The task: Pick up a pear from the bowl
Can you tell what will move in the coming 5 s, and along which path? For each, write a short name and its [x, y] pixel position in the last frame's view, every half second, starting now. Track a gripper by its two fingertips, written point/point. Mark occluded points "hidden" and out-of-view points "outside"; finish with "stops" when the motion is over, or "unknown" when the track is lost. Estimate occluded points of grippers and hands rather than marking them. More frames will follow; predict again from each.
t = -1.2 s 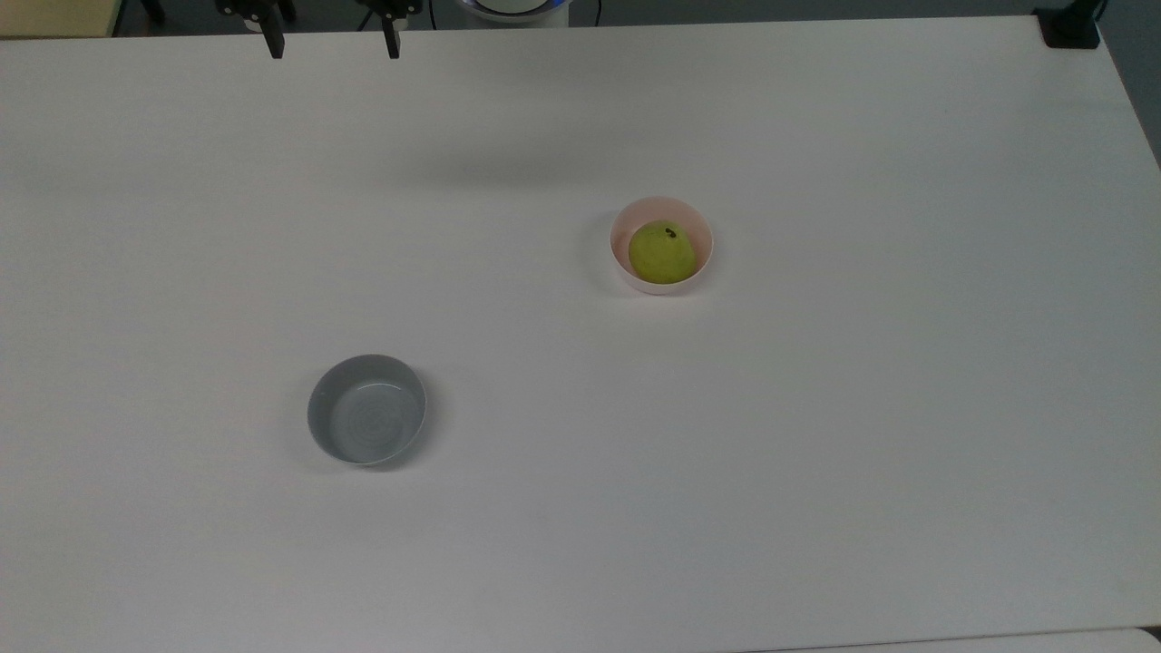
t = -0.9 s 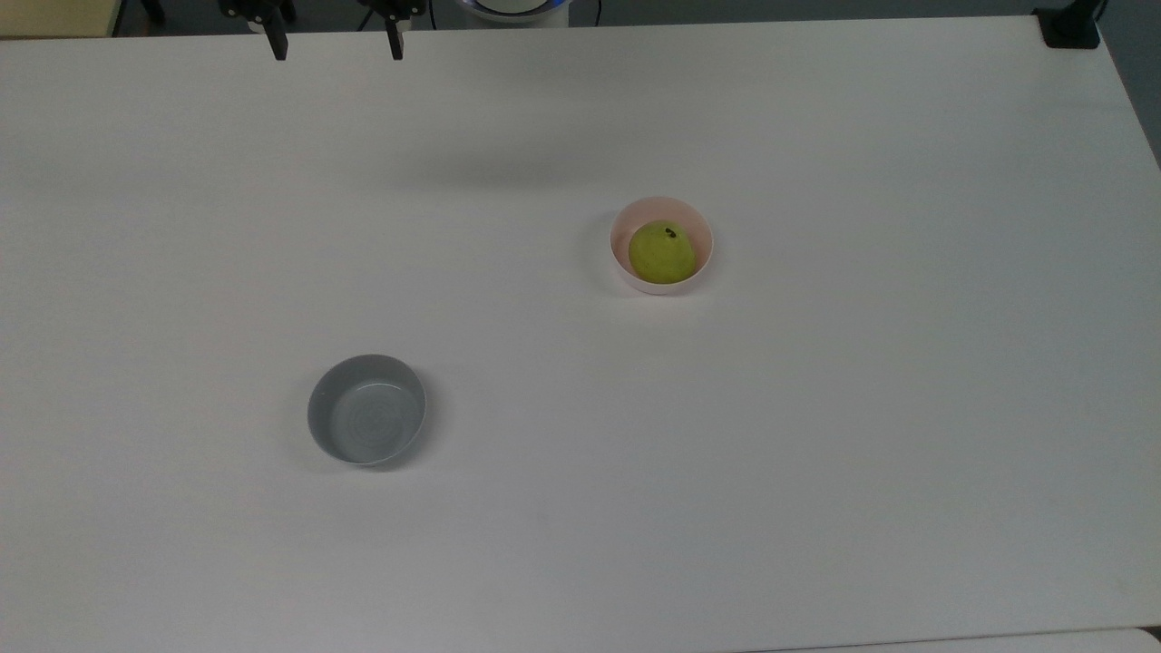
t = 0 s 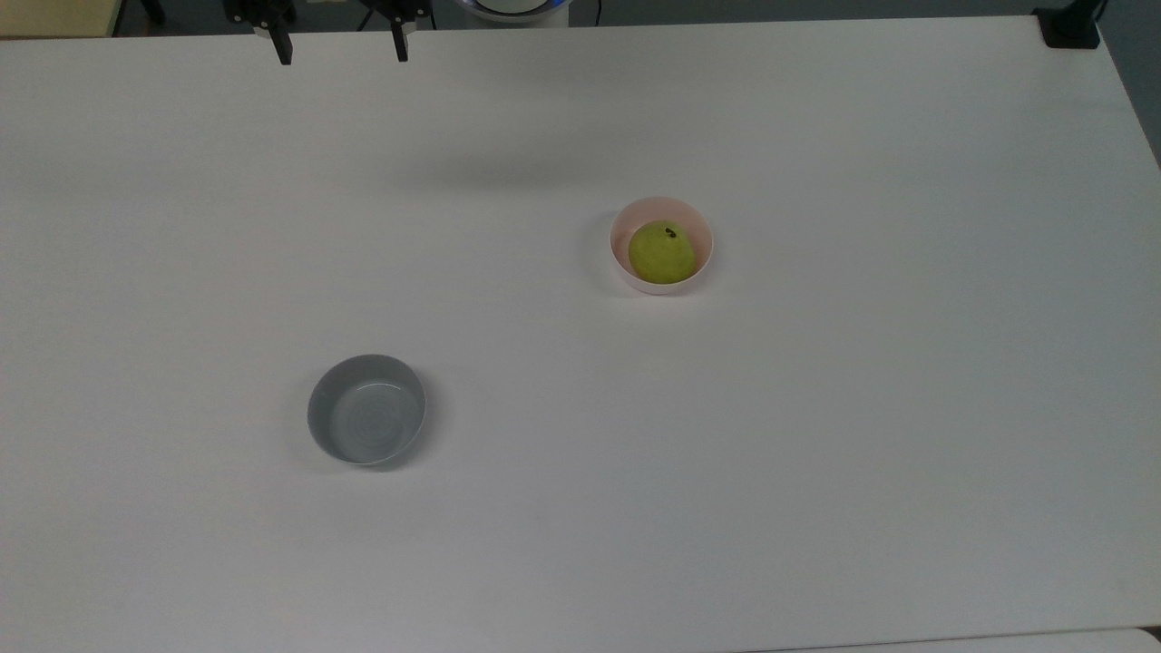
green pear: [662, 252] [662, 252] [662, 252] [662, 252] [662, 252] [663, 252] [665, 252] [655, 233] [613, 170] [511, 131] [401, 112]
gripper: [294, 60]/[398, 61] [346, 79]/[447, 58] [465, 99]/[559, 73] [567, 175]/[653, 151] [628, 238]/[706, 216] [637, 260]/[712, 239] [652, 273]/[700, 260] [652, 261]/[700, 247] [592, 180]/[647, 169] [485, 127]/[546, 121] [362, 107]/[425, 100]

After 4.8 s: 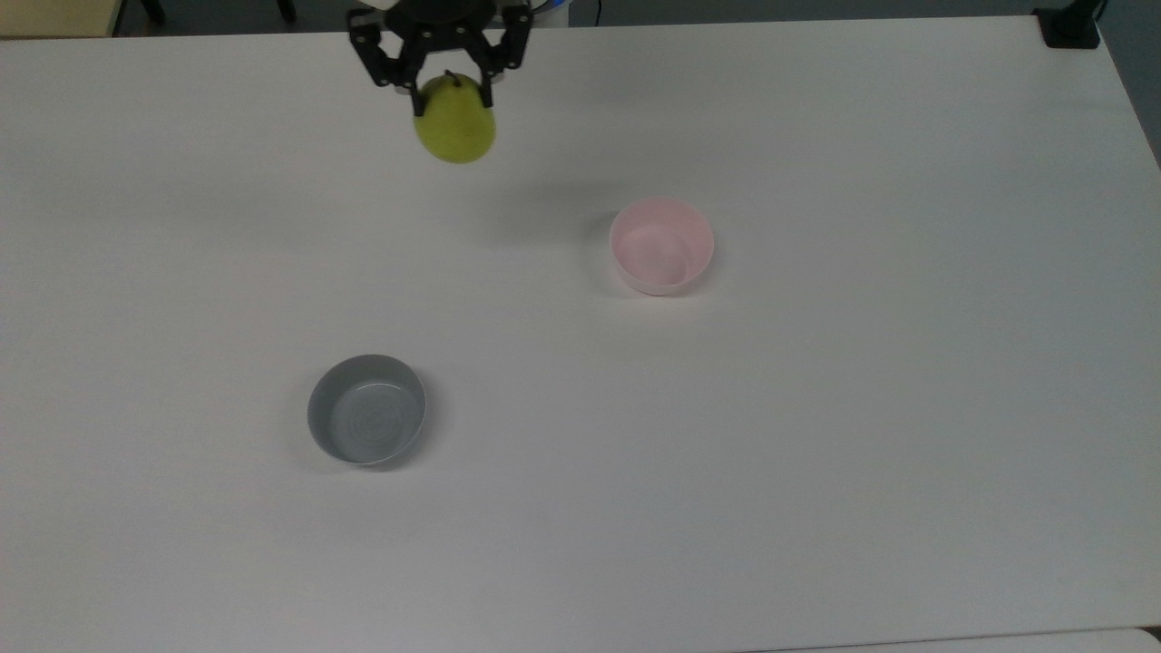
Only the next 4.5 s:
green pear: [453, 120] [339, 104] [317, 177] [323, 241] [333, 265] stops
gripper: [418, 114]/[481, 108] [306, 98]/[368, 91] [285, 168]/[344, 164] [294, 238]/[348, 236] [310, 266]/[360, 264] [304, 265]/[370, 265] [283, 234]/[366, 235] [260, 166]/[350, 175] [272, 78]/[370, 87] [295, 17]/[396, 27]

